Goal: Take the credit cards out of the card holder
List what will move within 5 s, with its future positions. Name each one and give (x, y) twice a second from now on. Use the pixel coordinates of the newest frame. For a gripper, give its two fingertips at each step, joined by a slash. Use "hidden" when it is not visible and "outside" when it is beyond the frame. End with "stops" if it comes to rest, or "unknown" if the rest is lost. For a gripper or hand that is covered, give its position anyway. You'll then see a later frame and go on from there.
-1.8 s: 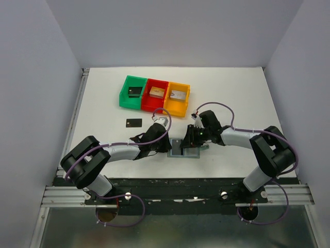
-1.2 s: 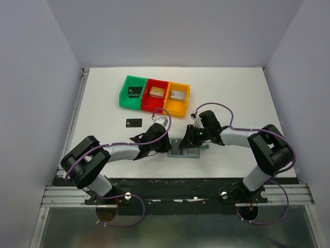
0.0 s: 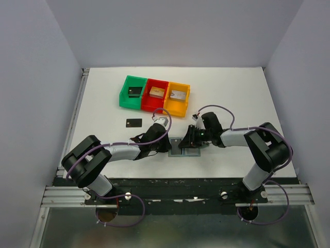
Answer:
black credit card: (176, 147) (175, 146) (176, 146) (177, 146) (177, 146) (178, 146) (180, 145) (181, 145) (183, 145) (188, 143) (195, 135)
robot's right gripper: (179, 146)/(181, 147) (177, 144)/(179, 145) (177, 146)/(179, 147) (178, 146)/(180, 147) (178, 147)/(180, 147) (180, 147)/(181, 147) (181, 145)/(183, 146) (183, 145)/(185, 145) (185, 145)/(186, 145) (190, 143)/(190, 143) (198, 136)/(198, 136)

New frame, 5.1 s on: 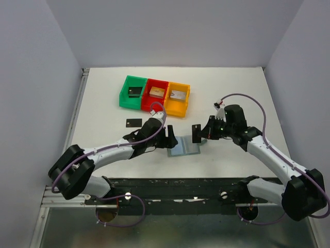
black credit card: (196, 134) (187, 142) (184, 156) (182, 156) (178, 150) (145, 136) (132, 129) (135, 130) stops
robot's left gripper: (165, 141)/(178, 142) (165, 127)/(173, 134) (170, 140)/(174, 151) (173, 148)/(173, 153) (173, 152)/(173, 152) (136, 130)/(136, 130) (128, 127)/(128, 127) (131, 128)/(131, 128) (131, 130)/(131, 130) (128, 131)/(130, 130) (123, 129)/(126, 127)
robot's right gripper: (199, 134)/(199, 134) (189, 142)/(189, 142) (186, 155)/(186, 155) (184, 156)/(184, 156) (183, 157)/(184, 152) (191, 139)/(196, 135) (186, 144)/(191, 142) stops

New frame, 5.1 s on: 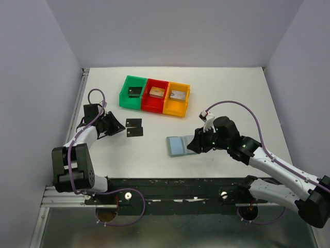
robot's left gripper: (122, 129)/(125, 127) (119, 120)/(134, 114) (126, 128)/(137, 117) (129, 132)/(140, 123) (161, 135)/(172, 134) (179, 139)/(189, 140) (181, 140)/(191, 142) (181, 141)/(192, 144) (180, 141)/(191, 143) (173, 139)/(184, 141) (180, 133)/(190, 135)
robot's right gripper: (187, 147)/(193, 144) (200, 136)/(213, 136) (203, 140)/(215, 141) (202, 141)/(205, 141) (200, 139)/(200, 139) (198, 140)/(198, 140) stops

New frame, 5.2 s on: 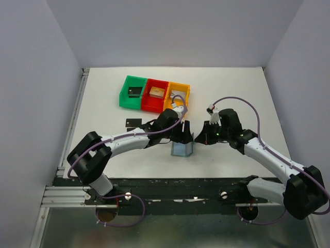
robot's left gripper: (183, 137)/(193, 139) (183, 138)/(192, 141) (182, 141)/(191, 143) (180, 142)/(190, 144) (180, 142)/(186, 144) (181, 142)/(188, 144) (178, 142)/(185, 144) (167, 143)/(176, 145) (169, 137)/(177, 138) (169, 144)/(173, 145) (169, 146)/(173, 147)
robot's right gripper: (196, 139)/(196, 139) (197, 139)/(197, 139) (197, 139)/(197, 139) (197, 139)/(197, 139) (200, 140)/(200, 140) (201, 141)/(208, 141) (194, 142)/(198, 142) (189, 145)/(192, 146) (189, 144)/(192, 145) (180, 143)/(184, 143) (179, 147)/(185, 148)

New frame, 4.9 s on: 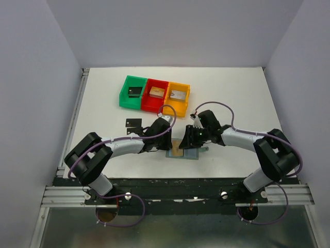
robot's right gripper: (179, 147)/(185, 147) (178, 147)/(183, 148) (176, 147)/(180, 148) (176, 148)/(180, 149) (176, 147)/(179, 149) (175, 148)/(177, 149) (174, 147)/(176, 149) (173, 146)/(176, 148) (173, 147)/(175, 148) (174, 148)/(176, 149) (176, 148)/(178, 149)

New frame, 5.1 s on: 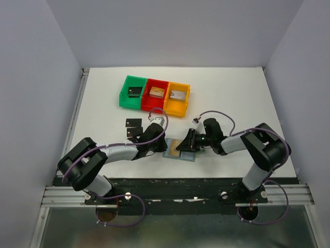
gold credit card: (175, 148) (175, 148) (176, 148) (176, 147) (176, 147) (177, 147) (179, 148) (181, 147) (184, 146) (188, 146) (192, 146)
robot's right gripper: (177, 149)/(179, 150) (178, 148)/(180, 149) (177, 148)/(179, 149) (175, 146)/(177, 147) (174, 146)/(176, 148) (176, 148)/(178, 149) (178, 148)/(180, 149) (181, 147)/(182, 148) (183, 147)/(184, 147) (190, 147)/(190, 147) (195, 148)/(195, 148)

